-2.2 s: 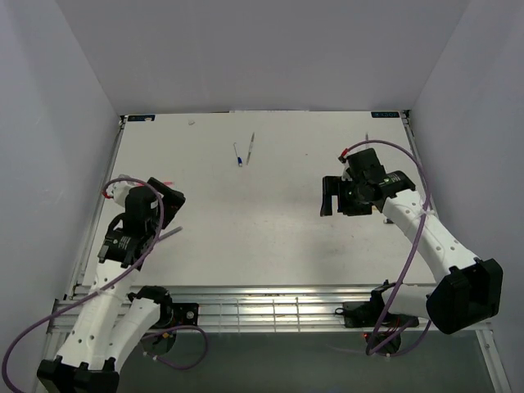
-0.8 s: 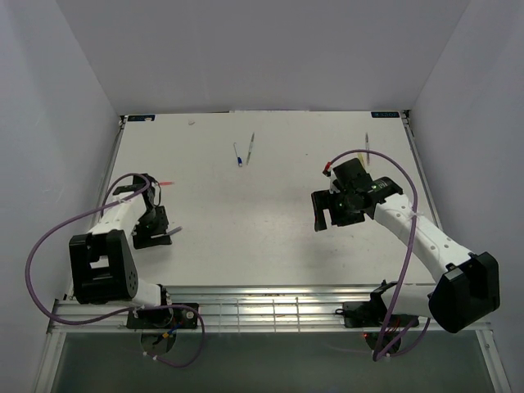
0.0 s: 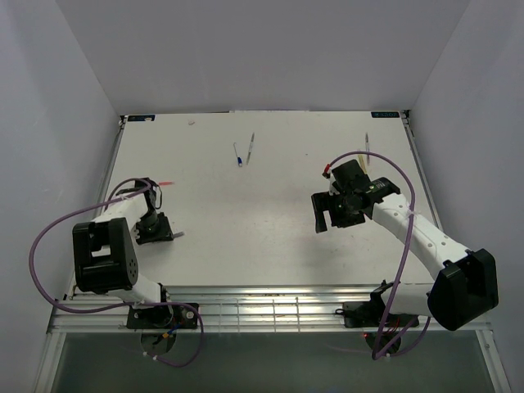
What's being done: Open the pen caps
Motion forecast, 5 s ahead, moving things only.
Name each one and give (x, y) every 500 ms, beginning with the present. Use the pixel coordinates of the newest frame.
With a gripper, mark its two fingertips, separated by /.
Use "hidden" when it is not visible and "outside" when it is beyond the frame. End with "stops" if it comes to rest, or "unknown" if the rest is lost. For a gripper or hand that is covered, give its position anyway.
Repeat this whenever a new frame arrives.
purple highlighter pen: (169, 237) (194, 225) (233, 210) (243, 204) (248, 204) (250, 205) (250, 209) (252, 210) (254, 210) (255, 218) (248, 234)
robot's left gripper: (171, 239)/(170, 237) (193, 206)/(193, 205) (236, 213)/(237, 212) (246, 205)/(247, 204) (249, 205)/(250, 204) (252, 208)/(253, 207) (248, 212)/(255, 202) (251, 209)/(253, 207) (253, 203)/(255, 201) (257, 206)/(259, 204) (244, 201)/(246, 199)
robot's right gripper: (317, 230)/(342, 225) (309, 222)/(332, 219) (275, 214)/(290, 218) (255, 215)/(263, 218) (250, 218)/(256, 221) (248, 217)/(248, 217) (251, 224)/(252, 224) (253, 229)/(254, 229) (261, 222)/(263, 222) (264, 227)/(265, 226) (251, 250)/(252, 249)

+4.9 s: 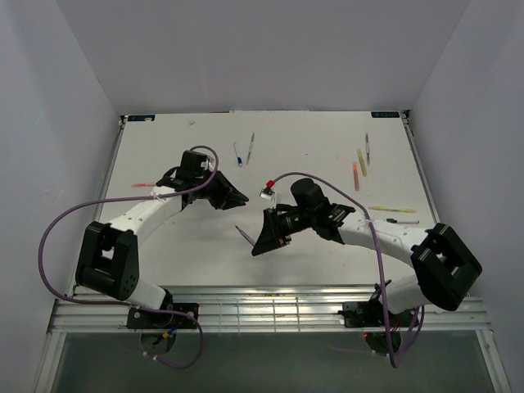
purple highlighter pen: (246, 237) (257, 228) (278, 229) (273, 220) (268, 223) (265, 227) (264, 227) (264, 229) (262, 233) (255, 236) (247, 238)
translucent purple pen cap: hidden hidden hidden (230, 241) (228, 246) (228, 251) stops
robot's left gripper: (247, 202)/(248, 200) (235, 207)/(236, 205) (234, 233)/(236, 231) (231, 244)/(233, 243) (230, 251)/(233, 250) (227, 259)/(233, 256) (224, 260)/(231, 258) (223, 259)/(230, 257) (221, 260)/(232, 256) (219, 252)/(232, 247) (219, 241)/(232, 237)
robot's right gripper: (252, 251)/(253, 251) (263, 243)/(264, 243) (281, 239)/(283, 239) (279, 229)/(281, 229) (271, 233)/(274, 233) (268, 235)/(273, 234) (265, 233)/(270, 232) (267, 235)/(268, 235) (264, 240)/(269, 240) (261, 241)/(273, 240) (273, 243)/(289, 240)

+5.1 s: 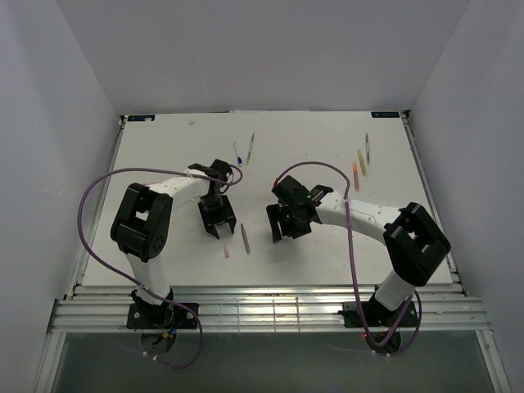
red-orange highlighter pen: (152, 184) (152, 184) (152, 184) (152, 184) (152, 184) (152, 184) (152, 185) (160, 186) (215, 197) (252, 209) (265, 209)
translucent pink pen cap: hidden hidden hidden (169, 183) (169, 183) (169, 183) (169, 184) (176, 191) (224, 210) (258, 226) (271, 227)
robot's left gripper: (219, 237)/(232, 232) (211, 221)/(223, 215) (160, 176)/(164, 167) (153, 176)/(155, 168) (148, 184)/(151, 176) (147, 188)/(149, 180) (145, 190)/(147, 184) (150, 188)/(150, 188) (221, 187)/(221, 187) (254, 198)/(254, 198) (263, 199)/(263, 199)
robot's right gripper: (275, 240)/(292, 237) (283, 241)/(304, 235) (289, 239)/(313, 231) (290, 243)/(314, 234) (288, 239)/(312, 231) (287, 237)/(311, 230) (283, 231)/(307, 224) (284, 231)/(308, 224) (260, 222)/(279, 217) (252, 212)/(267, 212) (256, 212)/(265, 214)

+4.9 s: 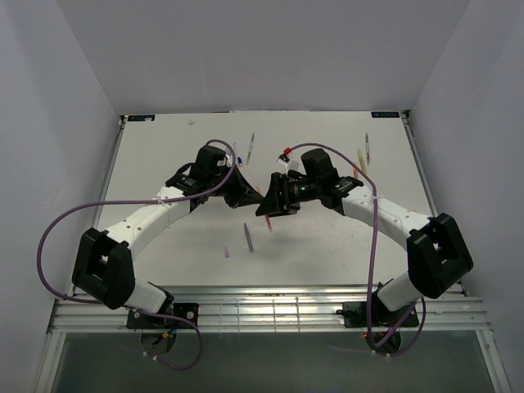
red-orange highlighter pen: (264, 209) (267, 208) (272, 202) (273, 193) (271, 193) (271, 192) (279, 171) (289, 145) (283, 184) (274, 215) (269, 228)
translucent pink pen cap: (270, 227) (273, 226) (276, 220) (275, 211) (271, 211) (269, 210) (267, 220) (263, 233) hidden hidden (213, 256)
robot's left gripper: (263, 199)/(263, 199) (263, 200)/(266, 197) (253, 200)/(263, 193) (265, 212)/(274, 207) (270, 213)/(279, 209) (276, 210)/(277, 210) (272, 204)/(273, 204) (270, 227)/(271, 226) (252, 235)/(253, 235) (220, 248)/(221, 247) (213, 259)/(214, 259)
robot's right gripper: (256, 212)/(265, 214) (261, 214)/(262, 214) (272, 212)/(272, 212) (269, 196)/(270, 197) (266, 197)/(266, 198) (265, 196)/(266, 197) (264, 188)/(265, 189) (276, 158)/(277, 159) (278, 171)/(280, 171) (275, 226)/(276, 226) (268, 235)/(269, 235)

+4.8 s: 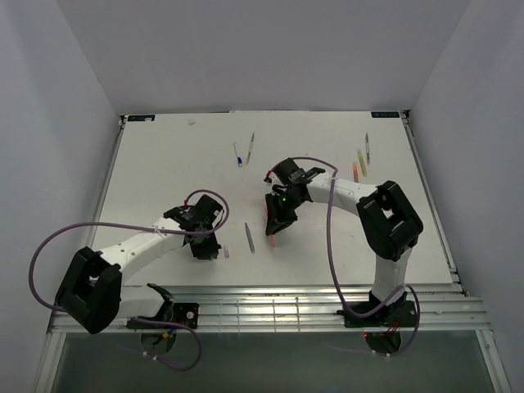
purple highlighter pen: (250, 237) (250, 237) (247, 238) (237, 241) (231, 242) (227, 242) stops
red-orange highlighter pen: (269, 227) (267, 230) (250, 237) (245, 237) (247, 236) stops
robot's left gripper: (213, 257)/(215, 257) (214, 258)/(216, 258) (212, 258)/(219, 256) (208, 259)/(219, 254) (210, 221)/(225, 216) (221, 157)/(233, 152) (230, 160)/(238, 156) (234, 161)/(243, 157) (237, 164)/(244, 162) (235, 166)/(241, 164) (238, 162)/(239, 162)
robot's right gripper: (268, 233)/(269, 233) (266, 235)/(267, 235) (263, 239)/(268, 239) (261, 237)/(269, 236) (257, 220)/(274, 217) (279, 225)/(301, 220) (289, 225)/(311, 221) (293, 228)/(315, 225) (293, 229)/(315, 227) (296, 232)/(318, 230) (298, 234)/(320, 232)

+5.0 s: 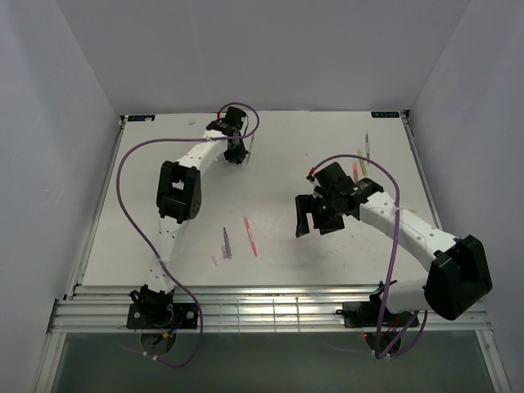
thin white marker pen: hidden hidden (247, 205) (247, 205) (248, 205) (248, 203) (249, 200) (250, 175) (275, 215) (267, 226) (260, 234)
blue pen cap: (240, 161) (233, 166) (245, 220) (246, 219) (248, 220) (250, 219) (254, 217) (246, 231) (221, 235) (206, 246) (208, 239)
robot's left gripper: (238, 162)/(239, 162) (232, 166)/(234, 165) (247, 217)/(248, 216) (247, 215)/(249, 215) (247, 216)/(249, 215) (253, 222)/(254, 222) (257, 219)/(258, 219) (250, 232)/(251, 231) (218, 235)/(220, 234) (204, 245)/(206, 244) (207, 237)/(209, 236)
robot's right gripper: (298, 234)/(320, 232) (284, 221)/(306, 220) (264, 195)/(277, 199) (245, 199)/(255, 204) (241, 207)/(242, 207) (243, 210)/(243, 210) (245, 205)/(244, 206) (242, 157)/(243, 157) (272, 225)/(274, 225) (266, 231)/(267, 231) (264, 233)/(267, 232)

